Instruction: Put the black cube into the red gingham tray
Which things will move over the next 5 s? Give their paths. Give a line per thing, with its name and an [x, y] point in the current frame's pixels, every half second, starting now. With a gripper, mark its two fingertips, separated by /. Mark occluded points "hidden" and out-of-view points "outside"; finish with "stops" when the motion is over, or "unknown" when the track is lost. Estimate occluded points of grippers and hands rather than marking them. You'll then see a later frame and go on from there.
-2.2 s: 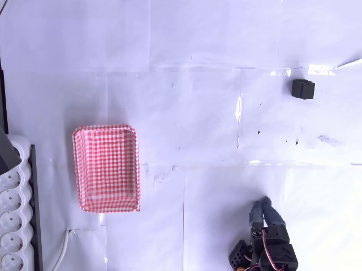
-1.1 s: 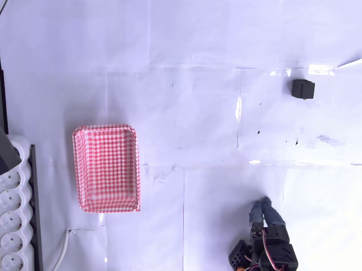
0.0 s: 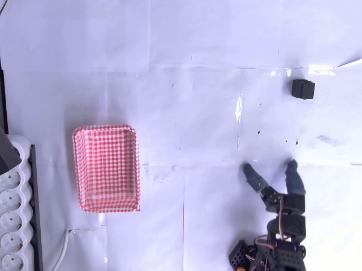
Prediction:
black cube: [303, 89] [303, 89] [303, 89] [303, 89] [303, 89] [303, 89] [303, 89] [305, 89] [308, 89] [291, 96] [254, 118]
robot gripper: [247, 164]/[294, 161] [251, 136]/[309, 129] [258, 115]/[318, 108] [262, 104]/[324, 96] [263, 97]/[325, 88] [262, 90]/[325, 80] [266, 83]/[325, 76] [276, 77]/[325, 74] [294, 72]/[324, 74] [277, 84]/[301, 85] [237, 111]/[260, 108]

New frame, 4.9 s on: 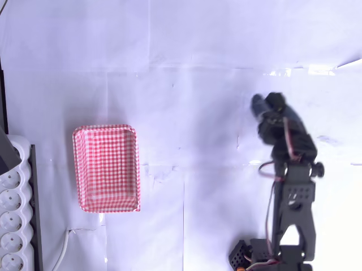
black cube: [274, 104] [179, 163] [113, 187] [108, 172] [104, 158] stops
robot gripper: [257, 97]/[278, 95] [166, 161]/[189, 150] [102, 185]/[119, 166] [98, 186]/[116, 160] [93, 187]/[114, 154] [98, 237]/[132, 187] [248, 195]/[260, 187] [253, 199]/[262, 193] [257, 202]/[264, 197] stops

